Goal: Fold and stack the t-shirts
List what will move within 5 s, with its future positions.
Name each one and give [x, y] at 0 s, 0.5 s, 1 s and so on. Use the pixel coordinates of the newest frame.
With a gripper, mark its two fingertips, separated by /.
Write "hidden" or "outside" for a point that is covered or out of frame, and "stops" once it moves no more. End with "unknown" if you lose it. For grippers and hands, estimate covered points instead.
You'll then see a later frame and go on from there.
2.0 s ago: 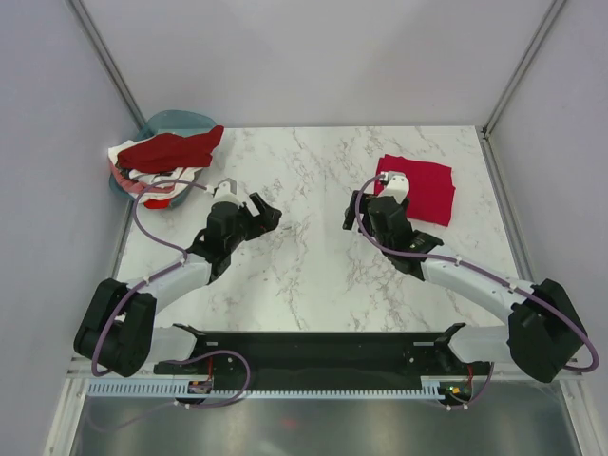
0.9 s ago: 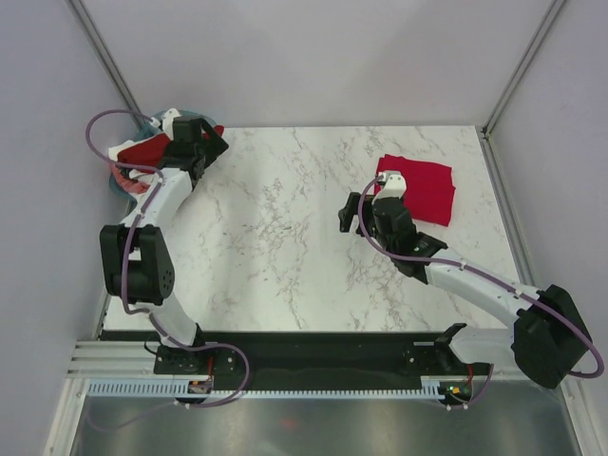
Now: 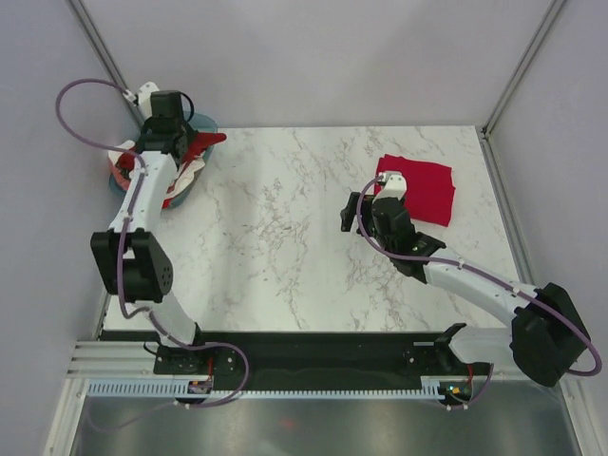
dark red t-shirt: [173, 152] [220, 157] [286, 258] [284, 258] [284, 258] [283, 259] [283, 259] [288, 259] [307, 258] [328, 258] [331, 258]
folded crimson t-shirt: [415, 189] [415, 189] [415, 189] [415, 189] [426, 188] [434, 189] stops
robot's left gripper: [183, 134]/[183, 134] [201, 87]/[201, 87] [250, 217]/[250, 217] [253, 219]/[253, 219] [255, 218]/[255, 218] [255, 218]/[255, 218] [217, 233]/[234, 214] [234, 224]/[256, 212] [278, 216]/[304, 218] [308, 227]/[332, 238] [308, 227]/[308, 227]
robot's right gripper: [343, 212]/[372, 213] [345, 213]/[374, 214] [356, 210]/[376, 213] [343, 198]/[362, 199] [378, 184]/[393, 189] [363, 187]/[385, 191] [341, 251]/[363, 248] [341, 260]/[341, 260] [361, 233]/[361, 233] [370, 234]/[370, 234] [377, 233]/[377, 233]

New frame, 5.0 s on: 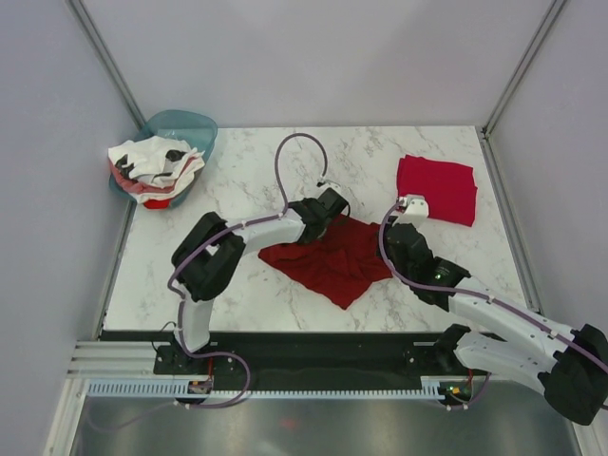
dark red t-shirt: [332, 257] [309, 241] [309, 244] [310, 247] [312, 250] [319, 246] [316, 232] stops
folded crimson t-shirt: [436, 190] [436, 190] [436, 190] [436, 190] [436, 190] [436, 190] [436, 190] [436, 190] [436, 190] [438, 190] [451, 189]
robot's left gripper: [304, 227]/[304, 227] [239, 205]/[239, 205] [222, 212]/[222, 212] [200, 211]/[200, 211] [201, 213]/[201, 213] [250, 186]/[250, 186] [226, 162]/[255, 150] [243, 227]/[270, 216] [247, 223]/[272, 215] stops
robot's right gripper: [379, 233]/[379, 233] [401, 226]/[401, 226] [412, 218]/[412, 218] [425, 195]/[425, 195] [458, 190]/[458, 190] [389, 178]/[389, 178] [372, 154]/[401, 162] [385, 194]/[408, 202] [385, 185]/[401, 192] [397, 187]/[404, 192] [419, 188]/[424, 192]

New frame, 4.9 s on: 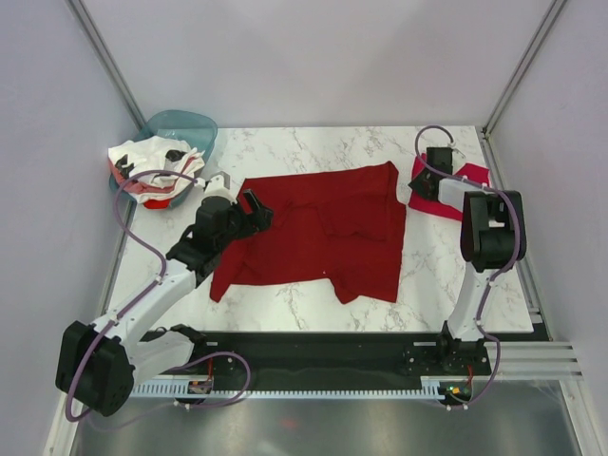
dark red t-shirt: [315, 232] [315, 232] [315, 232] [315, 232] [315, 232] [314, 230] [316, 229] [322, 230] [336, 233] [331, 234] [329, 234]
folded crimson t-shirt: [449, 189] [464, 192] stops
robot's left gripper: [246, 218]/[271, 211] [249, 221]/[274, 215] [260, 226]/[282, 222] [265, 215]/[289, 214] [279, 210]/[296, 212] [278, 213]/[278, 213] [258, 201]/[258, 201] [237, 213]/[237, 213] [217, 208]/[217, 208] [213, 172]/[220, 168] [204, 189]/[222, 181]
robot's right gripper: [414, 187]/[419, 190] [405, 181]/[419, 189] [386, 200]/[401, 207] [368, 214]/[384, 219] [365, 215]/[381, 219] [368, 212]/[381, 217] [375, 205]/[386, 211] [385, 204]/[395, 211] [413, 216]/[420, 223] [413, 218]/[422, 228] [406, 217]/[419, 228]

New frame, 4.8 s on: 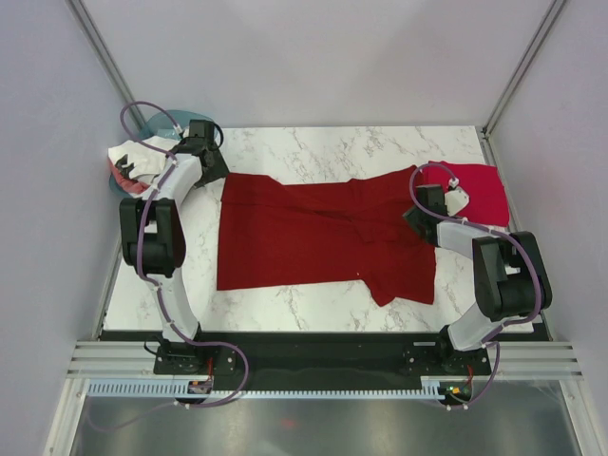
dark red t-shirt: [329, 234] [329, 234] [329, 234] [330, 226] stops
robot's left gripper: [204, 184]/[221, 176] [216, 209]/[233, 201] [225, 235]/[239, 227] [223, 233]/[235, 224] [220, 232]/[232, 223] [224, 216]/[234, 210] [227, 196]/[235, 191] [221, 205]/[227, 201] [223, 200]/[229, 196] [221, 202]/[227, 197] [219, 195]/[225, 189]
robot's right gripper: [410, 217]/[421, 228] [393, 209]/[408, 218] [387, 188]/[400, 194] [396, 171]/[408, 178] [385, 168]/[405, 178] [325, 165]/[341, 167] [334, 219]/[352, 220] [337, 210]/[354, 212] stops

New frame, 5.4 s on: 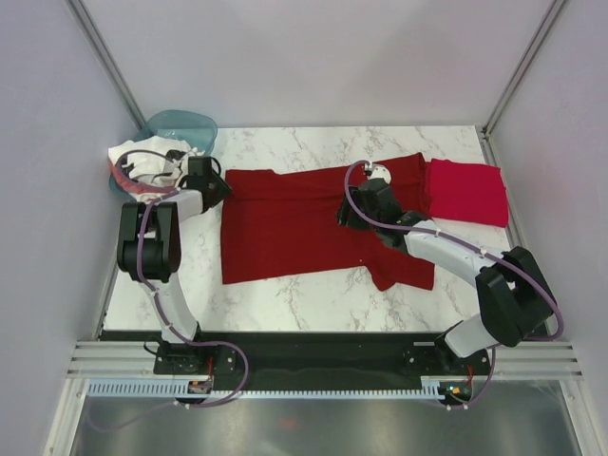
robot's left gripper: [221, 195]/[228, 189] [216, 193]/[222, 187] [219, 193]/[225, 187] [223, 193]/[223, 193] [221, 191]/[221, 191] [219, 195]/[225, 189] [223, 197]/[225, 196] [223, 197]/[223, 197] [222, 188]/[222, 188] [221, 201]/[221, 201] [217, 206]/[226, 199]

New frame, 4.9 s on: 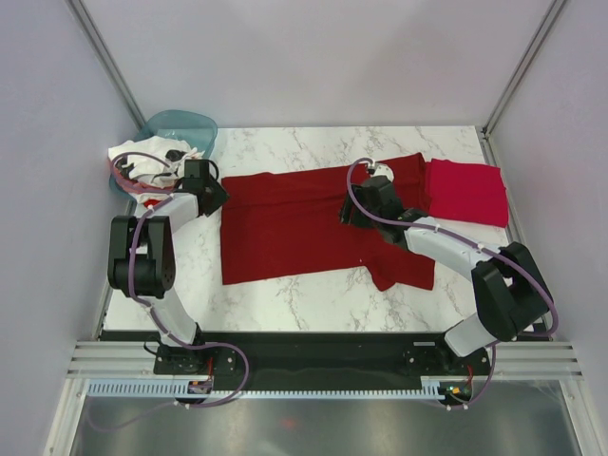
robot's left gripper: [217, 206]/[226, 198] [216, 236]/[230, 223] [217, 265]/[230, 252] [225, 258]/[225, 258] [205, 255]/[205, 255] [199, 248]/[208, 237] [201, 251]/[209, 243] [201, 259]/[209, 249] [197, 269]/[215, 247] [201, 283]/[215, 265] [204, 283]/[213, 271]
robot's right gripper: [340, 213]/[359, 216] [347, 213]/[373, 218] [394, 233]/[419, 244] [392, 235]/[416, 246] [393, 234]/[418, 245] [401, 243]/[424, 254] [410, 277]/[426, 286] [407, 282]/[420, 289] [413, 275]/[413, 275] [417, 256]/[417, 256] [418, 255]/[418, 255]

